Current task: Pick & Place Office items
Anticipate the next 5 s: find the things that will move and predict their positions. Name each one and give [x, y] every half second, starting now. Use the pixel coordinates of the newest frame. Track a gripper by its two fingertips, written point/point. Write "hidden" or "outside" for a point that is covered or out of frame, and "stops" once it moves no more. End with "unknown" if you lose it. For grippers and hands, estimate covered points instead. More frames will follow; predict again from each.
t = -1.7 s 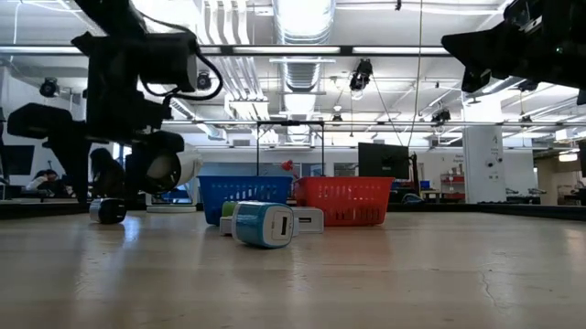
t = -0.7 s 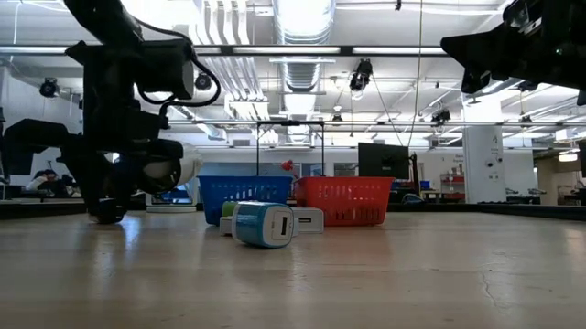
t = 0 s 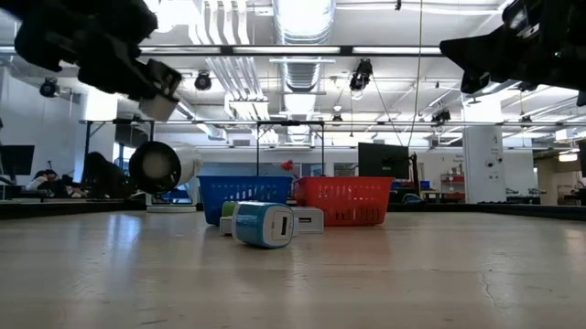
black and white charger: [159, 103] [167, 89] [238, 78] [326, 156] hidden hidden hidden hidden hidden hidden hidden
robot's left gripper: [172, 104]/[156, 99] [160, 99]/[147, 90] [238, 67]/[234, 61] [341, 149]/[340, 149] [352, 174]/[353, 175] [336, 118]/[333, 114] [228, 46]/[227, 37] [174, 32]/[174, 31] [173, 62]/[173, 62] [171, 110]/[171, 110] [168, 125]/[168, 125]
robot's right gripper: [438, 46]/[438, 46] [437, 47]/[437, 47] [435, 50]/[435, 50] [434, 54]/[434, 54] [433, 54]/[433, 54] [433, 54]/[433, 54] [434, 52]/[434, 52] [436, 41]/[436, 41] [435, 43]/[435, 43] [435, 44]/[435, 44] [430, 56]/[430, 56]

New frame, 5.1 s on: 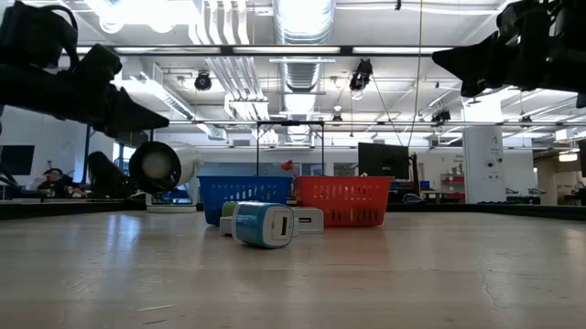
robot's right gripper: [430, 57]/[430, 57] [430, 62]/[430, 62] [429, 67]/[429, 67] [421, 91]/[421, 91] [370, 100]/[370, 100] [343, 120]/[337, 122] [331, 153]/[306, 151] [316, 191]/[281, 178] [331, 207]/[291, 197] [326, 223]/[286, 213] [331, 245]/[292, 238]

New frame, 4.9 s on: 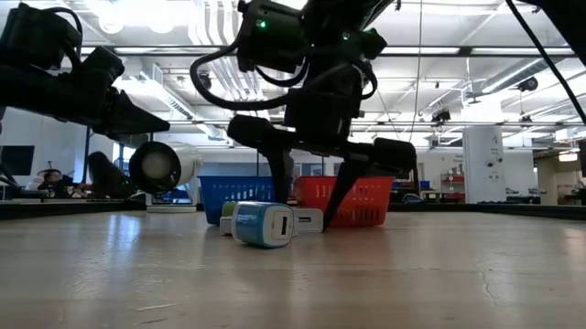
white USB charger block: [303, 219] [307, 215] [301, 180] [318, 25] [376, 27] [422, 32] [431, 47] [430, 50] [420, 62] [365, 109] [328, 158]
robot's right gripper: [327, 239]/[287, 231] [335, 233]/[306, 228] [322, 189]/[293, 185] [327, 29]/[303, 36] outside/[364, 8] [420, 26]/[416, 37] [428, 40]/[423, 50] [427, 43]/[423, 53] [416, 55]/[413, 65] [363, 105]/[364, 112] [319, 165]/[321, 169]

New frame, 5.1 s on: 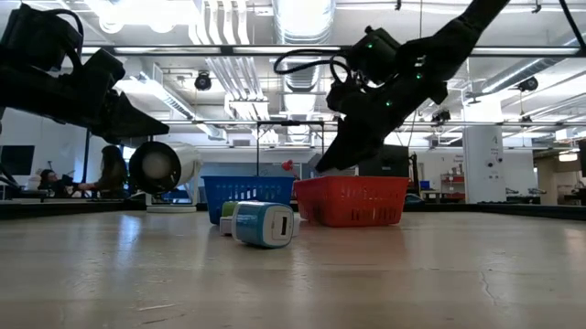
robot's left gripper: [168, 131]/[168, 131] [168, 131]/[168, 131] [168, 131]/[168, 131] [168, 131]/[168, 130] [169, 130]/[169, 129] [169, 130]/[169, 129] [178, 111]/[178, 111] [231, 117]/[228, 116] [278, 103]/[260, 93] [281, 88]/[265, 76] [273, 104]/[259, 94]
robot's right gripper: [318, 170]/[320, 173] [320, 151]/[322, 158] [370, 51]/[365, 61] [442, 27]/[442, 28] [439, 61]/[439, 61] [442, 58]/[442, 58] [446, 52]/[446, 52] [446, 52]/[446, 52] [445, 56]/[445, 56] stops

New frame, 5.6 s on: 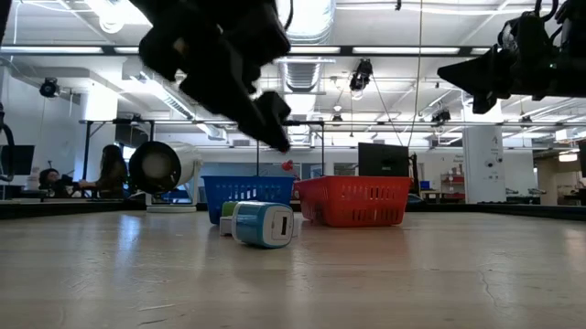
flat white adapter: [259, 226] [259, 226] [259, 226] [272, 197] [264, 111] [211, 23] [169, 48] [171, 60] [188, 82] [247, 132] hidden
robot's left gripper: [286, 142]/[258, 124] [286, 213]/[254, 216] [271, 229]/[234, 235] [267, 225]/[245, 226] [289, 107]/[270, 102] [214, 37]/[206, 25] [166, 59]/[157, 46] [160, 77]/[152, 65] [186, 86]/[184, 78] [248, 152]/[249, 152] [255, 177]/[255, 179]
robot's right gripper: [436, 73]/[436, 73] [432, 87]/[432, 87] [430, 88]/[430, 88] stops

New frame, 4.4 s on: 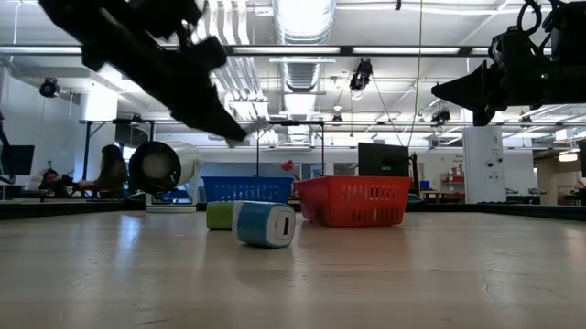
robot's left gripper: [243, 134]/[244, 133] [256, 180]/[256, 182] [252, 116]/[248, 104] [190, 41]/[181, 25] [156, 38]/[156, 38] [145, 38]/[145, 38] [151, 74]/[151, 74] [153, 90]/[152, 89] [156, 94]/[155, 94] [155, 101]/[155, 100] [154, 104]/[154, 103]
robot's right gripper: [430, 92]/[430, 92] [430, 92]/[430, 92] [430, 92]/[430, 92] [430, 92]/[430, 92] [430, 92]/[430, 92] [430, 92]/[430, 92] [429, 98]/[429, 98] [428, 98]/[428, 98] [419, 20]/[419, 20] [353, 37]/[353, 37] [288, 28]/[266, 36]

